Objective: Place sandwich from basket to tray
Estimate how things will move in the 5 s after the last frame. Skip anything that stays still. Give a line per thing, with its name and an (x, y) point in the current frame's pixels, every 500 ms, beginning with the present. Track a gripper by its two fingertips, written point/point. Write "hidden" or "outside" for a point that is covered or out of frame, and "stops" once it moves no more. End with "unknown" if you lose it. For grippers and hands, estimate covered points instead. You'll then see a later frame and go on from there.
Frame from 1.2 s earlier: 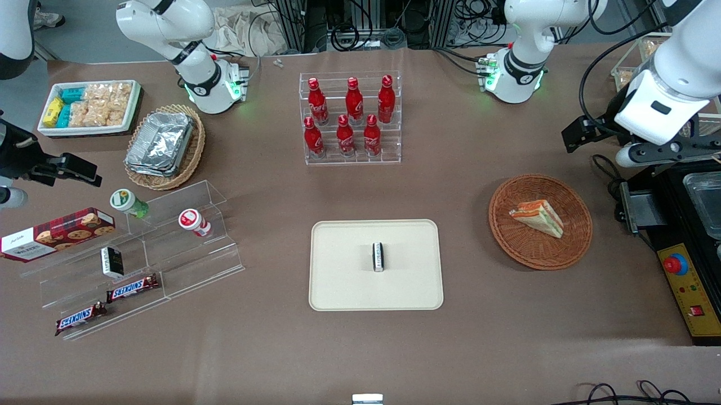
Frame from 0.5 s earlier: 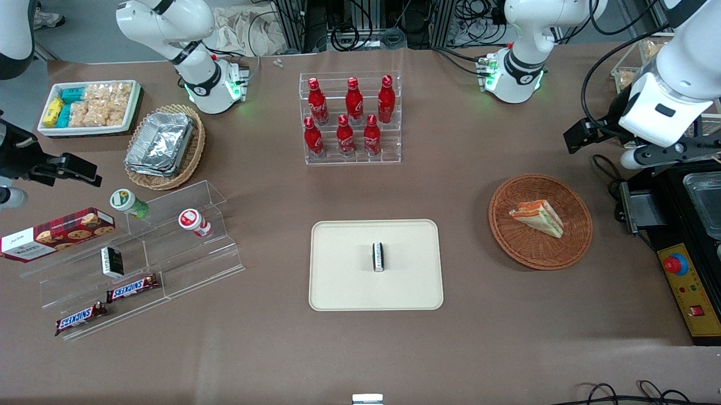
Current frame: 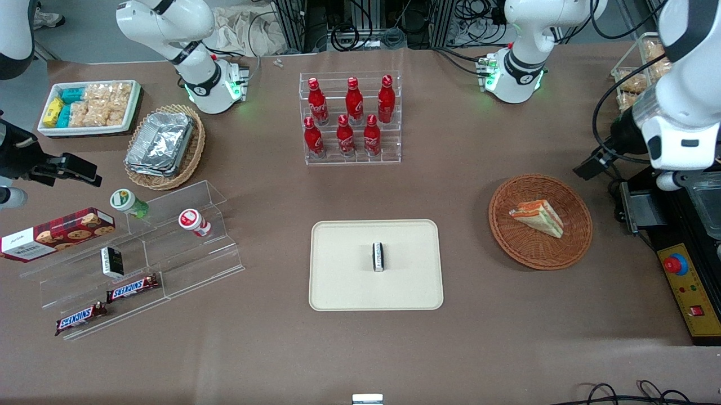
wrapped triangular sandwich: (539, 217) (539, 217) (539, 217) (539, 217) (539, 216) (541, 203) (522, 202) (474, 220) (441, 237) (433, 245) (426, 252)
gripper: (580, 173)/(610, 145) (562, 202)/(578, 172) (544, 217)/(556, 190) (539, 225)/(550, 199) (536, 225)/(541, 212) (544, 211)/(548, 204) (513, 191)/(519, 189) (467, 201)/(474, 201) (429, 222)/(436, 223) (424, 241)/(431, 241) (415, 244)/(429, 245)

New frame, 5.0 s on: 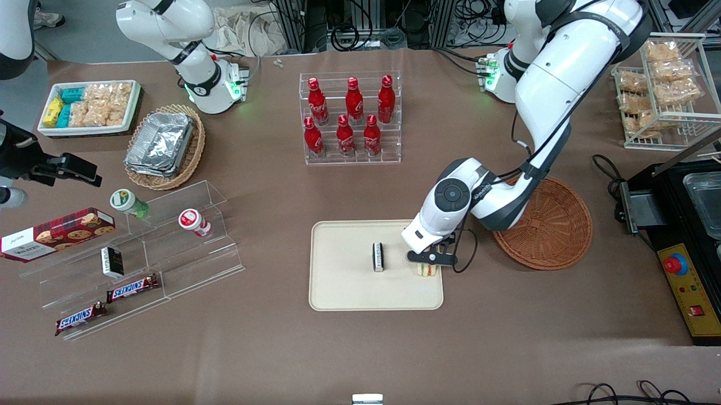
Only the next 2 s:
gripper: (416, 244)/(428, 245) (408, 246)/(439, 248) (421, 212)/(457, 212) (534, 173)/(578, 170) (603, 147)/(649, 142)

